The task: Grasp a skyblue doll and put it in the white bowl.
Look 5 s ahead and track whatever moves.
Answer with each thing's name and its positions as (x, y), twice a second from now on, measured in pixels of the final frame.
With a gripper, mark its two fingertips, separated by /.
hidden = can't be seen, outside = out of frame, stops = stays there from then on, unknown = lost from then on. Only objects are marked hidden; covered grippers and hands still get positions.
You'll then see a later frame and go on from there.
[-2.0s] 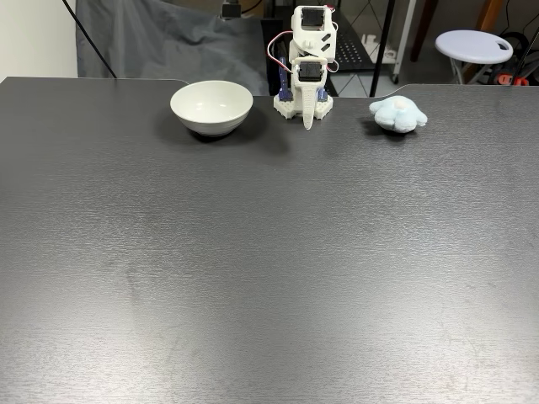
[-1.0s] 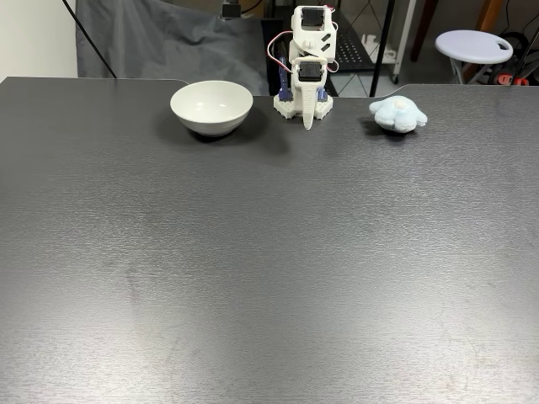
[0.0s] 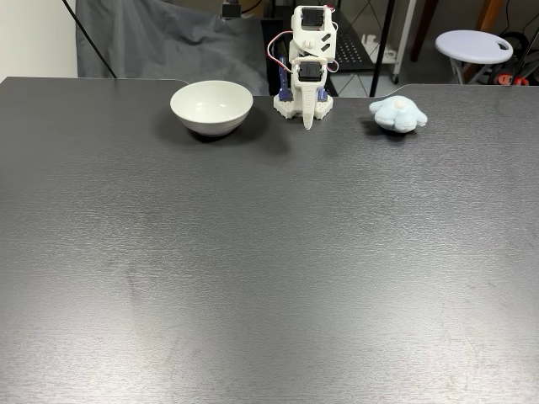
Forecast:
gripper: (307, 130)/(307, 130) (307, 130)/(307, 130) (307, 130)/(307, 130) (307, 130)/(307, 130) (307, 130)/(307, 130) (309, 137)/(309, 136) (311, 141)/(312, 140) (333, 124)/(336, 124) (366, 49)/(371, 46) (458, 11)/(463, 8) (427, 68)/(432, 67)

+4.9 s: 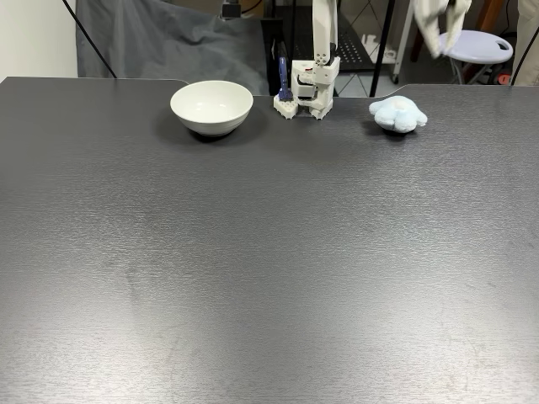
gripper: (444, 53)/(449, 51) (392, 88)/(396, 89) (414, 82)/(419, 81) (420, 82)/(427, 81) (393, 93)/(440, 98) (388, 106)/(435, 112) (386, 110)/(433, 112) (380, 116)/(426, 119) (373, 118)/(417, 121) (381, 122)/(425, 121) (377, 124)/(420, 126)

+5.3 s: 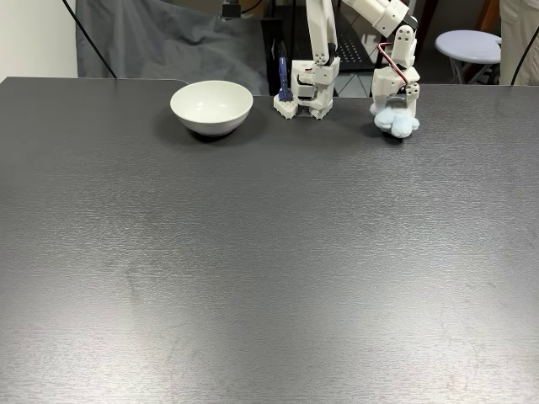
sky-blue plush doll: (395, 117) (414, 83) (408, 32) (325, 9) (232, 12) (212, 32) (214, 59) (213, 78) (209, 74) (209, 71) (215, 78)
gripper: (382, 128)/(401, 128) (413, 112)/(430, 109) (420, 33)/(438, 22) (323, 30)/(329, 19) (219, 30)/(207, 22) (221, 54)/(206, 51) (209, 72)/(194, 70) (219, 88)/(204, 88) (216, 88)/(201, 88) (214, 81)/(199, 80) (230, 88)/(212, 92)

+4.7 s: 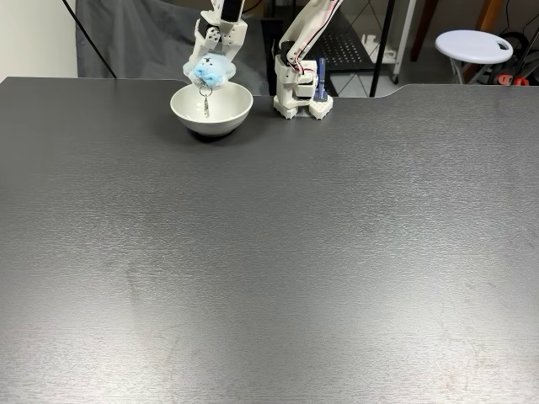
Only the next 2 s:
sky-blue plush doll: (210, 71) (219, 82) (218, 90) (217, 98) (216, 104)
gripper: (214, 81)/(200, 80) (231, 88)/(205, 95) (231, 87)/(202, 94) (211, 81)/(190, 81) (297, 52)/(301, 24)

